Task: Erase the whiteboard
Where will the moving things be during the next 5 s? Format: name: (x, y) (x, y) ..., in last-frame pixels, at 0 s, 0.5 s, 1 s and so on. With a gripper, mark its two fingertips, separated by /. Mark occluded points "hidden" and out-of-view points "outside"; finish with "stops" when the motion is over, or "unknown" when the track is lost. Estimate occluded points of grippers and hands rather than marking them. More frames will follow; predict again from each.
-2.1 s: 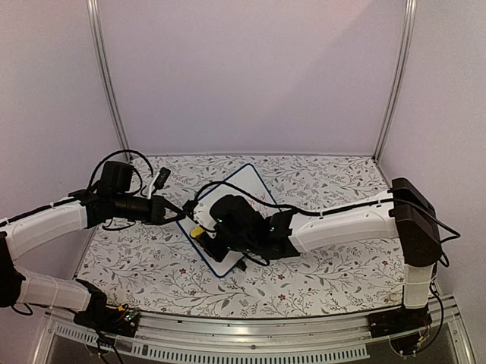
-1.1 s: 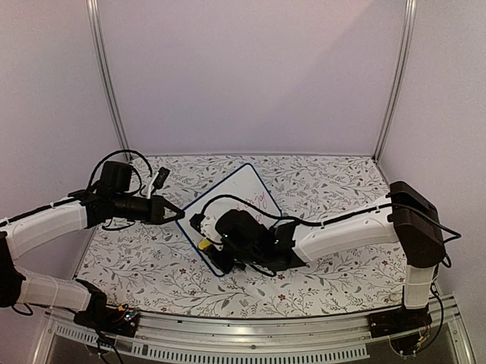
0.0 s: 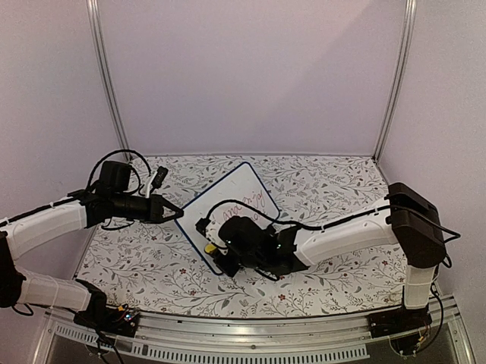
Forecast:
yellow and black eraser: (216, 254) (207, 231) (211, 235) (218, 240) (218, 230) (224, 233) (216, 218) (222, 224) (224, 225) (228, 227) (227, 213)
robot's right gripper: (212, 254)/(217, 248) (201, 231)/(207, 225) (207, 238)/(213, 233) (212, 241)/(217, 236) (212, 231)/(217, 226) (222, 240)/(228, 235) (211, 216)/(217, 212) (220, 230)/(226, 225) (217, 226)/(222, 221) (222, 231)/(228, 227) (220, 211)/(225, 207)

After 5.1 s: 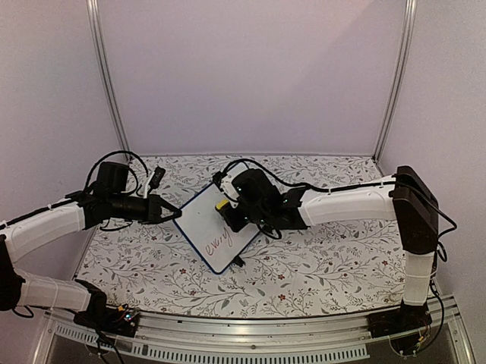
yellow and black eraser: (227, 211) (234, 225) (232, 220) (231, 214) (236, 225) (222, 242) (214, 240) (225, 218) (234, 220) (235, 204) (234, 204)
robot's right gripper: (220, 214)/(226, 209) (227, 230)/(233, 225) (222, 213)/(228, 209) (225, 217)/(230, 213) (230, 230)/(236, 226) (205, 254)/(210, 249) (210, 241)/(216, 237) (219, 218)/(225, 215) (230, 226)/(236, 223) (230, 202)/(236, 199) (232, 212)/(238, 209)

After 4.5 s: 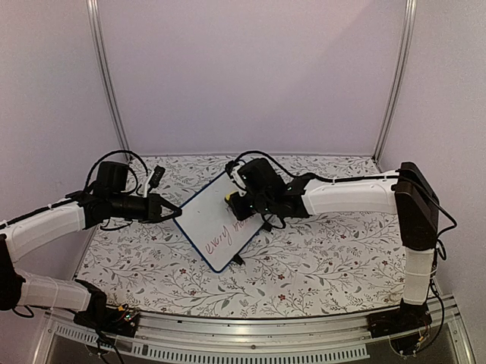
yellow and black eraser: (235, 202) (234, 205) (233, 207) (232, 208) (238, 217) (236, 208) (241, 213) (242, 212) (239, 204) (243, 210) (245, 213)
robot's right gripper: (230, 203)/(236, 200) (232, 213)/(238, 209) (236, 221)/(242, 218) (225, 206)/(231, 203) (235, 222)/(241, 218) (231, 207)/(237, 204) (239, 217)/(245, 214) (239, 217)/(246, 214) (235, 204)/(241, 201) (238, 211)/(244, 208) (243, 216)/(249, 213)

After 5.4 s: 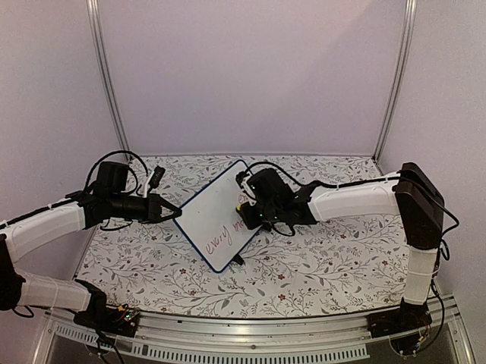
yellow and black eraser: (246, 212) (241, 202) (245, 208) (247, 212) (239, 211) (234, 213) (237, 223) (230, 225) (227, 222) (229, 219) (238, 206)
robot's right gripper: (242, 213)/(248, 210) (237, 202)/(243, 199) (243, 210)/(249, 208) (245, 217)/(251, 214) (238, 224)/(244, 220) (228, 215)/(234, 212) (233, 228)/(238, 224) (224, 229)/(229, 225) (221, 222)/(226, 218) (228, 228)/(234, 224) (233, 205)/(239, 202)

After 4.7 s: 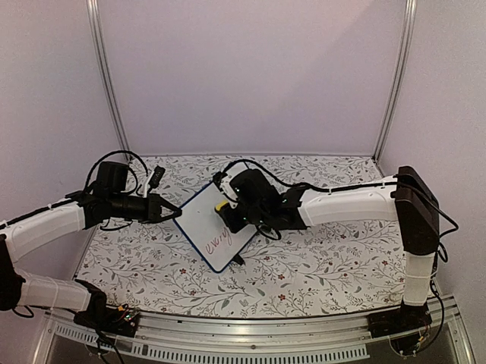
yellow and black eraser: (226, 212) (248, 200) (248, 196) (245, 200) (244, 200) (243, 195) (244, 195) (252, 205) (251, 204) (241, 198) (236, 211)
robot's right gripper: (222, 213)/(228, 209) (246, 202)/(252, 199) (244, 195)/(250, 192) (241, 202)/(247, 199) (247, 213)/(252, 210) (245, 208)/(250, 205) (238, 192)/(244, 190) (251, 212)/(256, 209) (245, 201)/(251, 199) (234, 199)/(240, 197) (234, 216)/(239, 213)

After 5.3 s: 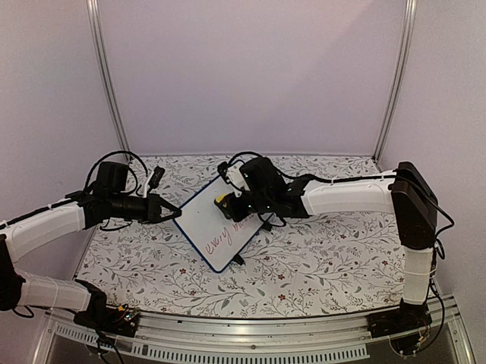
blue-framed whiteboard: (225, 215) (225, 215) (225, 215) (225, 215) (225, 215) (225, 215) (226, 215) (230, 226) (235, 238) stops
yellow and black eraser: (226, 204) (231, 209) (236, 215) (246, 197) (259, 179) (258, 189) (259, 196) (263, 201) (265, 209) (264, 218) (264, 219)
robot's left gripper: (180, 213)/(181, 213) (180, 213)/(180, 213) (178, 212)/(183, 211) (180, 175)/(193, 171) (202, 182)/(212, 180) (205, 185)/(212, 183) (213, 188)/(213, 188) (228, 201)/(228, 201) (226, 211)/(226, 211) stops
robot's right gripper: (220, 206)/(226, 203) (229, 217)/(234, 214) (230, 217)/(236, 214) (247, 183)/(253, 180) (256, 178)/(261, 175) (255, 193)/(261, 190) (255, 196)/(261, 193) (257, 200)/(263, 197) (262, 217)/(268, 214) (258, 220)/(264, 216) (259, 225)/(265, 222)

